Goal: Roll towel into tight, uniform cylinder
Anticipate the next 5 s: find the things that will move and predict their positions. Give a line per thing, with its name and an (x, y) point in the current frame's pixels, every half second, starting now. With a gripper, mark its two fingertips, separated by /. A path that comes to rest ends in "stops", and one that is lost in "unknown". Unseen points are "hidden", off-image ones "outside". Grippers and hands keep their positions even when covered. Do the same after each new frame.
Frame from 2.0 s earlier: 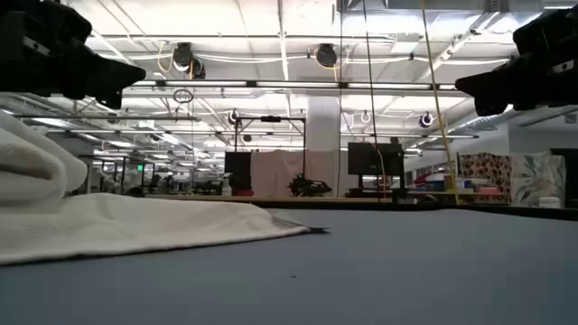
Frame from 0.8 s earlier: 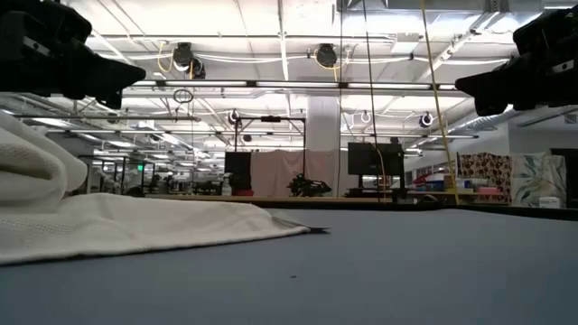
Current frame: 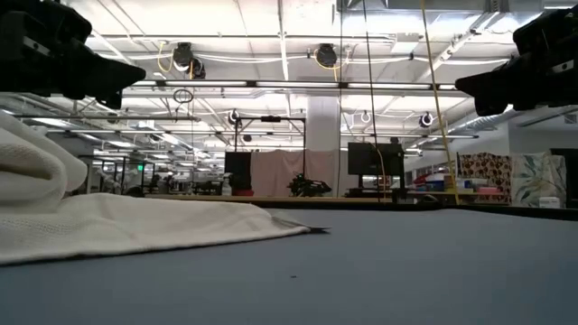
robot's left gripper: (144, 74)/(143, 73) (144, 74)/(143, 73) (144, 74)/(143, 73) (144, 74)/(143, 73) (144, 74)/(143, 73) (145, 75)/(144, 74) (145, 75)/(144, 74) (143, 23)/(142, 21) outside outside (210, 45)/(210, 44)
robot's right gripper: (455, 89)/(455, 89) (455, 89)/(455, 89) (455, 88)/(455, 88) (456, 76)/(456, 76) (454, 16)/(454, 16) outside outside (369, 12)/(369, 12) (331, 76)/(331, 76) (311, 174)/(311, 174) (249, 175)/(254, 184)

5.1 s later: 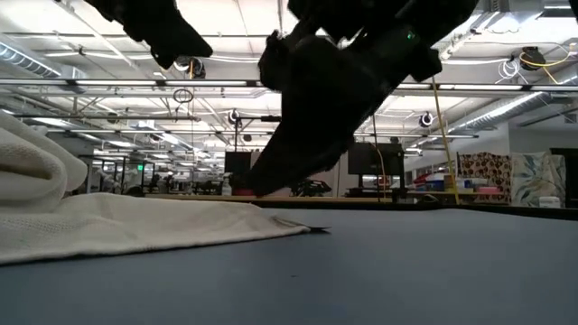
white woven towel: (107, 215) (107, 211) (113, 165) (129, 173) (142, 181) (140, 185) (133, 185) (139, 177) (166, 154) (193, 131) (212, 152)
robot's left gripper: (212, 53)/(212, 52) (213, 96)/(212, 95) (208, 115)/(207, 113) (140, 166)/(139, 166) (145, 70)/(143, 68) (82, 66)/(71, 61) (137, 140)/(93, 149) (146, 83)/(123, 78) (111, 137)/(90, 140) (118, 106)/(104, 108) outside
robot's right gripper: (242, 191)/(250, 198) (253, 222)/(253, 222) (309, 136)/(309, 136) (341, 150)/(342, 150) (392, 147)/(393, 148) (402, 146)/(404, 147) (249, 139)/(273, 148) (206, 192)/(228, 193) (235, 221)/(236, 220) outside outside

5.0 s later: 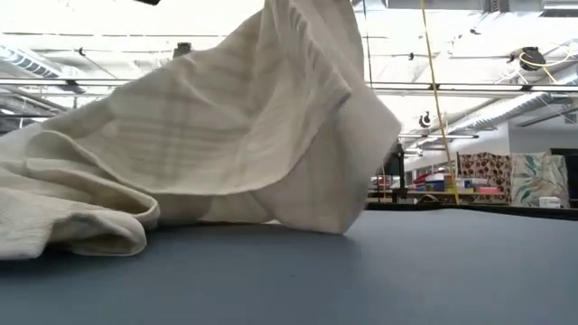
white woven towel: (212, 152) (215, 153) (221, 157) (228, 161) (222, 162) (214, 162) (196, 154) (179, 146) (181, 147) (191, 151) (199, 154)
robot's left gripper: outside (244, 113)/(213, 132) (277, 130)/(287, 165) (232, 57)/(239, 78) (262, 48)/(288, 21) (281, 74)/(284, 73) outside outside outside (238, 25)/(238, 24) (242, 37)/(242, 33)
robot's right gripper: outside outside outside (292, 3)/(293, 3) (288, 8)/(289, 8) (288, 12)/(288, 13) (314, 8)/(317, 15) (317, 143)/(331, 135) (292, 146)/(296, 145) (328, 163)/(329, 163) (334, 168)/(337, 167)

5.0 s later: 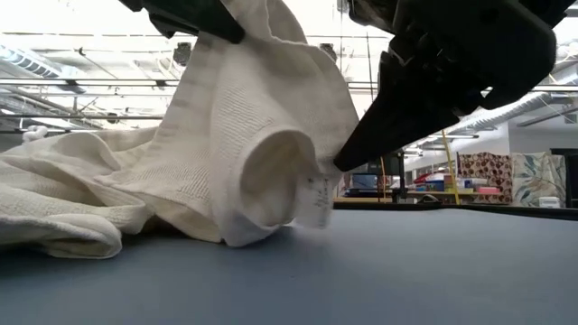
white woven towel: (199, 154) (198, 156) (199, 160) (201, 163) (200, 165) (199, 168) (197, 169) (197, 169) (197, 169) (196, 172) (192, 177)
robot's left gripper: (242, 37)/(242, 33) (242, 41)/(242, 38) (212, 63)/(209, 56) (164, 139)/(149, 130) (168, 223)/(165, 227) (206, 153)/(206, 153) (171, 128)/(170, 127) (125, 149)/(117, 145) (146, 196)/(143, 194) (161, 230)/(159, 230) (207, 194)/(207, 194)
robot's right gripper: (334, 168)/(337, 167) (339, 167)/(339, 167) (344, 147)/(344, 147) (350, 153)/(350, 153) (349, 152)/(349, 152) (348, 151)/(348, 151) (347, 150)/(347, 150) (347, 150)/(347, 150) (346, 150)/(346, 150) (347, 150)/(347, 150) (341, 144)/(341, 144)

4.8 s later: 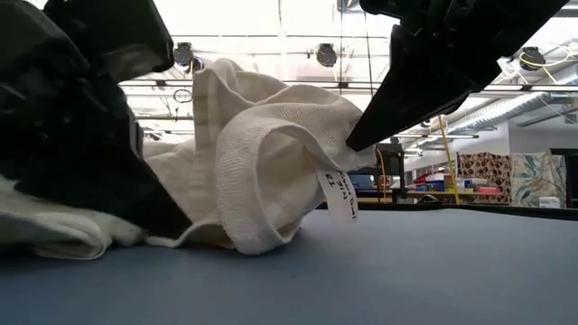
white woven towel: (196, 176) (186, 179) (173, 181) (173, 182) (173, 182) (173, 182) (173, 184) (173, 184) (173, 185) (178, 184) (186, 170)
robot's left gripper: (190, 219)/(190, 220) (205, 180)/(205, 180) (218, 168)/(218, 168) (183, 177)/(183, 176) (144, 81)/(143, 80) (152, 207)/(150, 210) (175, 165)/(173, 164) (182, 172)/(176, 178) (214, 190)/(184, 226) (229, 228)/(222, 237) (216, 66)/(215, 66)
robot's right gripper: (346, 149)/(346, 149) (340, 142)/(340, 142) (327, 135)/(327, 135) (326, 135)/(326, 135) (328, 136)/(328, 136) (329, 135)/(329, 135) (324, 128)/(324, 128) stops

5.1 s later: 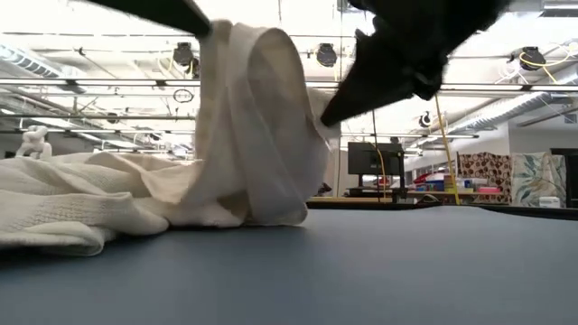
white woven towel: (188, 166) (188, 147) (195, 157) (202, 167) (209, 175) (212, 174) (216, 173) (224, 177) (238, 181) (240, 175) (227, 166)
robot's left gripper: (212, 26)/(211, 26) outside (257, 14)/(256, 14) (282, 55)/(282, 55) (292, 56)/(291, 56) (291, 58)/(291, 58) (291, 57)/(291, 57) (291, 58)/(290, 57) (200, 90)/(192, 92) (184, 134)/(175, 133) (243, 133)/(244, 135)
robot's right gripper: (321, 123)/(321, 123) (335, 98)/(335, 98) (313, 89)/(313, 89) (305, 83)/(306, 84) (290, 71)/(307, 83) (280, 65)/(305, 89) (253, 66)/(280, 91) (272, 89)/(274, 90) (296, 109)/(296, 109) (304, 104)/(305, 105) (301, 74)/(301, 74)

